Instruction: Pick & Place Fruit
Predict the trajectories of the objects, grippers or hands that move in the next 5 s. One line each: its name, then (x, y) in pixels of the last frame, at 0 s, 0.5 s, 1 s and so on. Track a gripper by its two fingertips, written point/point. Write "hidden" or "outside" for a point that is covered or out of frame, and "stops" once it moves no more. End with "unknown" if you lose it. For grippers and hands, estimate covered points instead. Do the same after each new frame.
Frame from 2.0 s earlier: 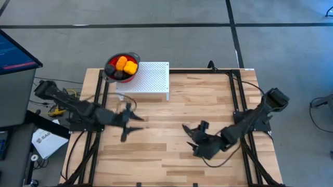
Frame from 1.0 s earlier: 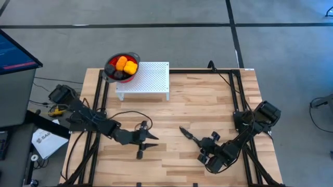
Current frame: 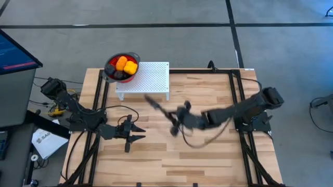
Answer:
black knife: (158, 107) (153, 77) stops
robot's left gripper: (146, 132)/(146, 136) (145, 132)/(145, 136) (145, 132)/(145, 136) (145, 132)/(145, 136) (145, 132)/(145, 136) (145, 132)/(145, 136) (145, 132)/(145, 136) (146, 129)/(146, 134) (146, 128)/(146, 133) (150, 121)/(150, 126) (142, 110)/(142, 115)
robot's right gripper: (166, 115)/(168, 112) (159, 83)/(162, 81) (156, 83)/(159, 81) (156, 83)/(159, 81) (153, 81)/(157, 78) (164, 100)/(166, 95) (196, 111)/(197, 108) (202, 114)/(202, 111) (212, 116)/(211, 113) (211, 116)/(210, 113) (209, 117)/(209, 115)

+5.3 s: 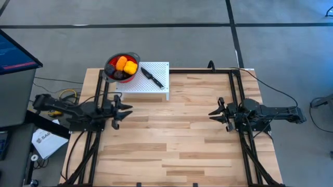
robot's left gripper: (133, 107)/(133, 111) (132, 109)/(132, 113) (132, 116)/(131, 120) (132, 115)/(131, 120) (130, 109)/(130, 113) (131, 109)/(131, 113) (131, 109)/(131, 113) (131, 109)/(131, 113) (131, 109)/(131, 113) (132, 110)/(132, 114) (133, 110)/(133, 115)

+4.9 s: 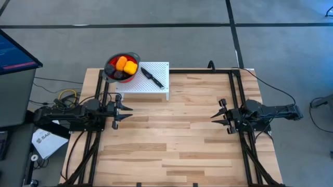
robot's right gripper: (212, 121)/(211, 118) (212, 121)/(211, 118) (212, 121)/(211, 118) (212, 121)/(211, 118) (212, 120)/(211, 117) (210, 114)/(210, 111) (209, 114)/(209, 114) stops

